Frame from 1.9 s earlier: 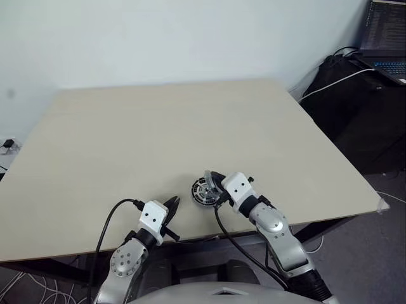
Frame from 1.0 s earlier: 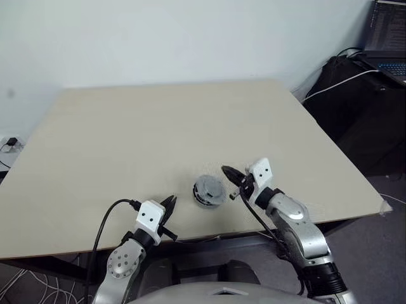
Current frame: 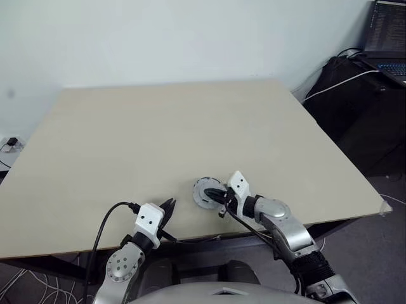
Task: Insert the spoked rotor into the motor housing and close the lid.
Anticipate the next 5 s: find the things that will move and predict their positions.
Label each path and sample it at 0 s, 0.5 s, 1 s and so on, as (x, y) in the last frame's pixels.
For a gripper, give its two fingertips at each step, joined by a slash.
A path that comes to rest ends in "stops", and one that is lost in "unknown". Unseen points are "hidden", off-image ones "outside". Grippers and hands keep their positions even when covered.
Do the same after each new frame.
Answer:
left gripper: (173, 198)/(176, 199) (173, 196)/(176, 198) (172, 197)/(175, 199) (171, 196)/(174, 198) (171, 194)/(174, 196) (170, 193)/(173, 194) (169, 191)/(172, 193) (170, 191)/(174, 193) (190, 170)/(193, 172) (193, 178)/(195, 180) (192, 184)/(193, 186)
right gripper: (204, 191)/(206, 189) (201, 198)/(210, 179) (201, 199)/(210, 180) (201, 198)/(210, 180) (200, 196)/(210, 179) (199, 194)/(210, 177) (200, 194)/(211, 177) (200, 194)/(211, 177) (197, 195)/(208, 179) stops

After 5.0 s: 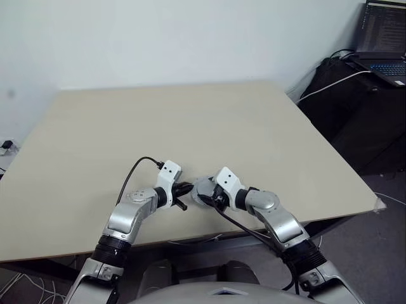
left gripper: (192, 184)/(193, 186) (196, 181)/(197, 183) (198, 182)/(200, 184) (212, 175)/(213, 177) (204, 179)/(206, 181) (199, 179)/(200, 181) (198, 183)/(199, 185) (200, 185)/(201, 187) stops
right gripper: (197, 194)/(208, 179) (198, 194)/(210, 179) (199, 195)/(211, 179) (197, 195)/(209, 179) (197, 195)/(209, 179) (197, 195)/(208, 179) (198, 195)/(210, 179) (205, 194)/(221, 178) (211, 191)/(224, 183) (211, 194)/(211, 192) (213, 195)/(212, 190)

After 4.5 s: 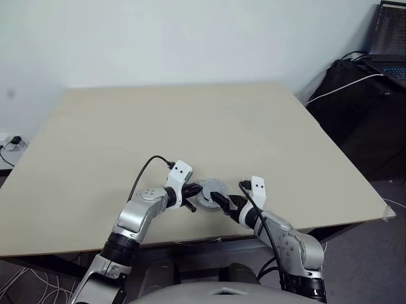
gray round motor lid: (213, 191) (211, 192) (209, 192) (206, 193) (206, 192) (206, 193) (203, 192) (202, 191) (200, 187) (193, 188) (186, 190)
gray motor housing: (213, 195) (211, 196) (209, 196) (206, 197) (206, 195) (206, 196) (203, 195) (202, 194) (200, 190) (193, 192) (186, 193)
left gripper: (202, 186)/(203, 188) (200, 186)/(201, 188) (199, 186)/(199, 189) (197, 185)/(197, 188) (195, 185)/(194, 188) (196, 185)/(195, 188) (190, 181)/(191, 184) (175, 178)/(178, 180) (174, 187)/(174, 193) (177, 185)/(176, 192) (180, 183)/(179, 192)
right gripper: (211, 194)/(211, 192) (213, 195)/(212, 190) (216, 195)/(212, 187) (214, 199)/(207, 189) (215, 199)/(212, 193) (215, 201)/(213, 195) (214, 201)/(211, 196) (213, 201)/(211, 195) (212, 197)/(210, 191) (206, 198)/(204, 191) (200, 199)/(198, 192)

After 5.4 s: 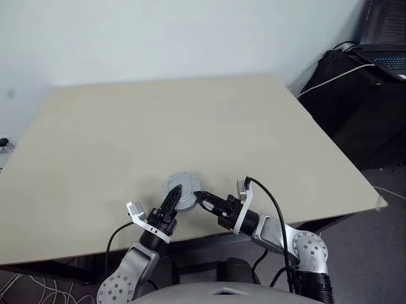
gray round motor lid: (181, 189) (176, 187) (165, 180) (136, 170) (138, 159) (143, 160) (141, 165) stops
gray motor housing: (181, 193) (176, 190) (165, 183) (137, 173) (139, 161) (144, 163) (142, 168) stops
left gripper: (181, 184)/(180, 191) (176, 182)/(175, 189) (165, 175)/(165, 182) (136, 165)/(137, 172) (138, 154)/(139, 161) (145, 154)/(146, 160) (143, 161)/(145, 166) (136, 191)/(153, 188) (134, 190)/(160, 192) (132, 187)/(160, 189) (132, 186)/(160, 187)
right gripper: (195, 199)/(193, 192) (197, 191)/(194, 185) (197, 190)/(197, 182) (197, 201)/(214, 182) (201, 201)/(219, 182) (202, 203)/(220, 184) (202, 203)/(219, 185) (204, 196)/(223, 181) (234, 193)/(259, 186) (240, 192)/(267, 186) (236, 191)/(262, 185)

